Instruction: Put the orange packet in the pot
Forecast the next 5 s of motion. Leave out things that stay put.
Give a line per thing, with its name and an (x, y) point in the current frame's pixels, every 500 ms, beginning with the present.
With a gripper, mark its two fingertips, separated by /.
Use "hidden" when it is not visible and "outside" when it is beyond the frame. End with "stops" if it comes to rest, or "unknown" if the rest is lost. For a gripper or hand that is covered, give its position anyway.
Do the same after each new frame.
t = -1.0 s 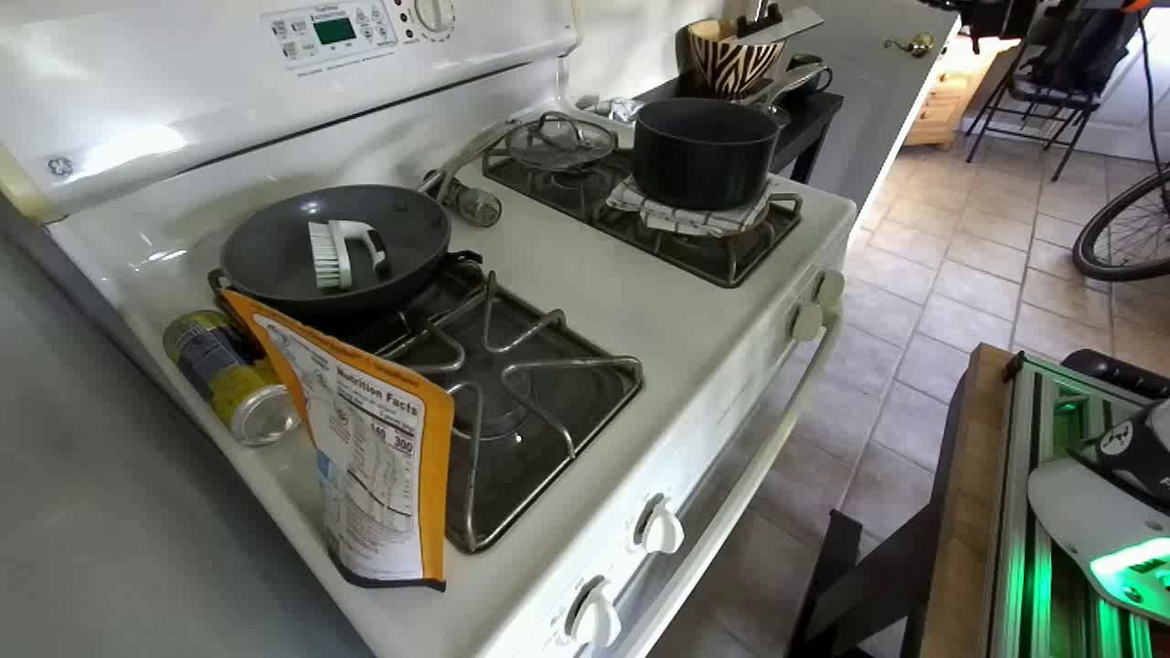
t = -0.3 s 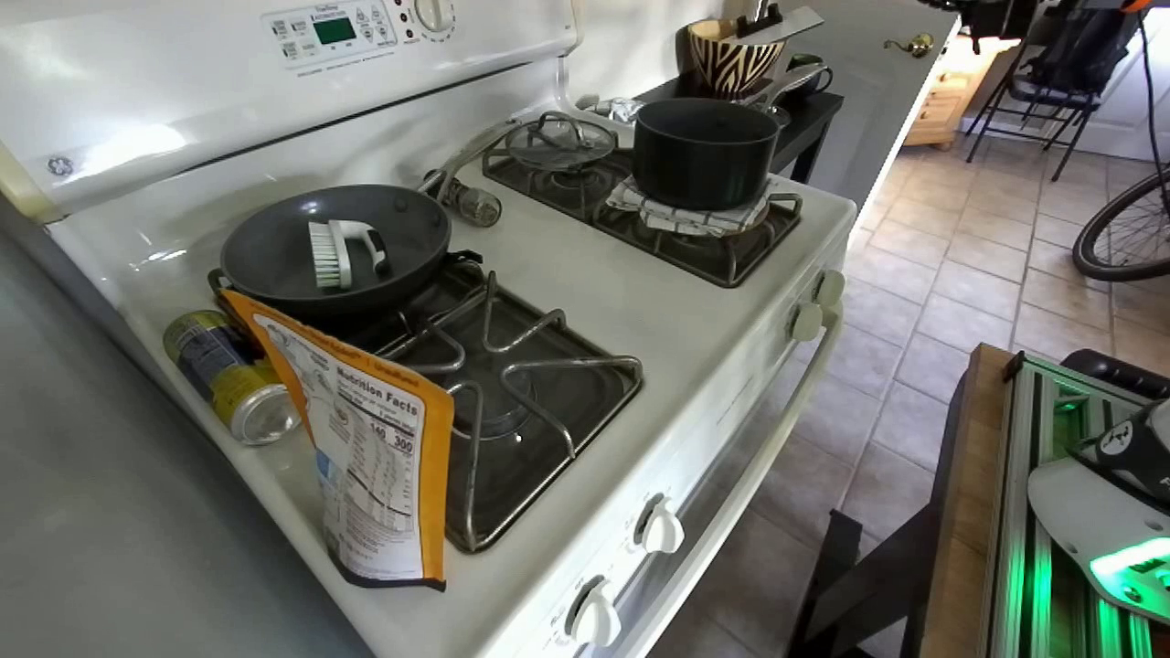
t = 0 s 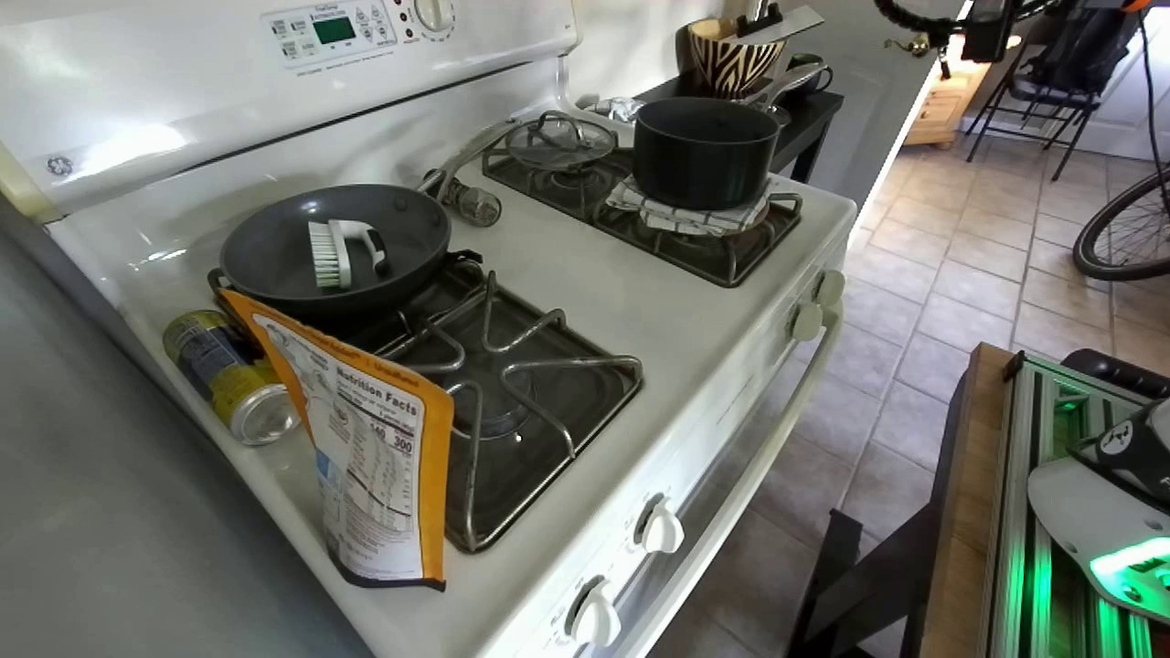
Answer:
orange food packet: (366, 444) (366, 444) (366, 444) (366, 444) (366, 444) (373, 438) (374, 439) (328, 341) (448, 153) (623, 8) (710, 18)
robot gripper: outside outside outside outside (311, 351)/(452, 309) (335, 363)/(427, 335) (349, 402)/(381, 384) (295, 265)/(313, 252) outside outside outside

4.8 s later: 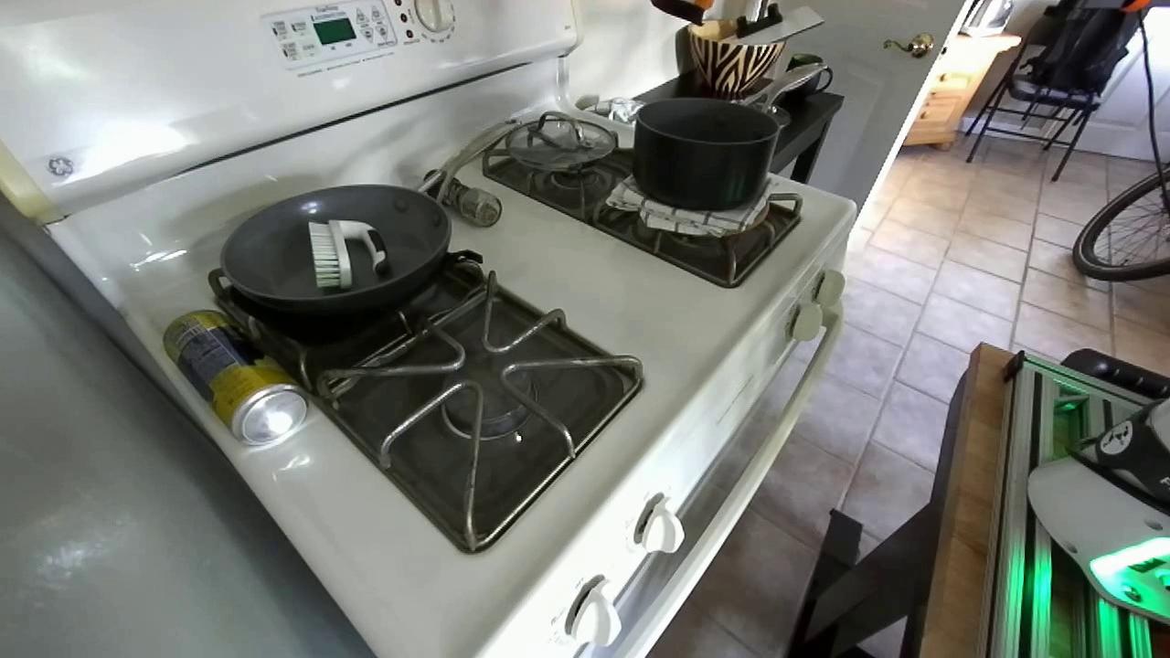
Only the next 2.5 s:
orange food packet: (684, 7) (747, 34) (762, 53) (747, 57) (738, 64) (738, 81)

